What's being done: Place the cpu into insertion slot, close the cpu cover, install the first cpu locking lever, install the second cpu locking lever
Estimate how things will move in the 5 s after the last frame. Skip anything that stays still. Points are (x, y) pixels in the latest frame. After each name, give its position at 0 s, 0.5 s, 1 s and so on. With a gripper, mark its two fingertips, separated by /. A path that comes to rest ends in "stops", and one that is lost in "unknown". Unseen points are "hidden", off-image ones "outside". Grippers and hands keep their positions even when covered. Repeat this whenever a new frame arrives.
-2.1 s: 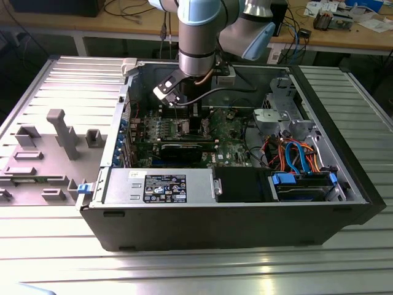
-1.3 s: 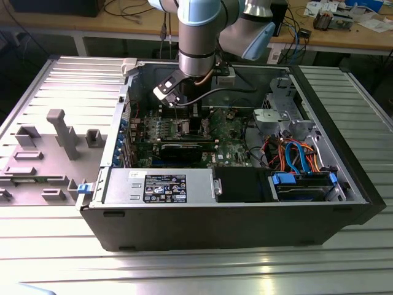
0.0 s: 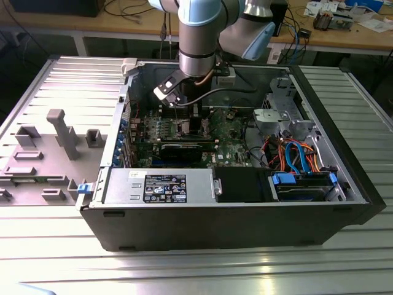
gripper: (193, 135)/(193, 123) (194, 134)/(193, 123) (194, 136)/(193, 122) (194, 136)/(193, 121) (195, 133)/(194, 118) (195, 129)/(194, 118) (194, 127)/(194, 121) (193, 124)/(193, 124) stops

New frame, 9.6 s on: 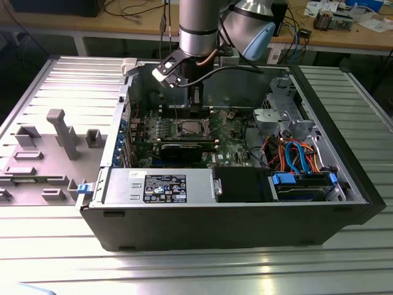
gripper: (193, 117)/(193, 117) (194, 116)/(194, 116) (194, 115)/(194, 115) (194, 114)/(194, 114) (194, 113)/(194, 113) (194, 111)/(194, 111) (194, 110)/(194, 110) stops

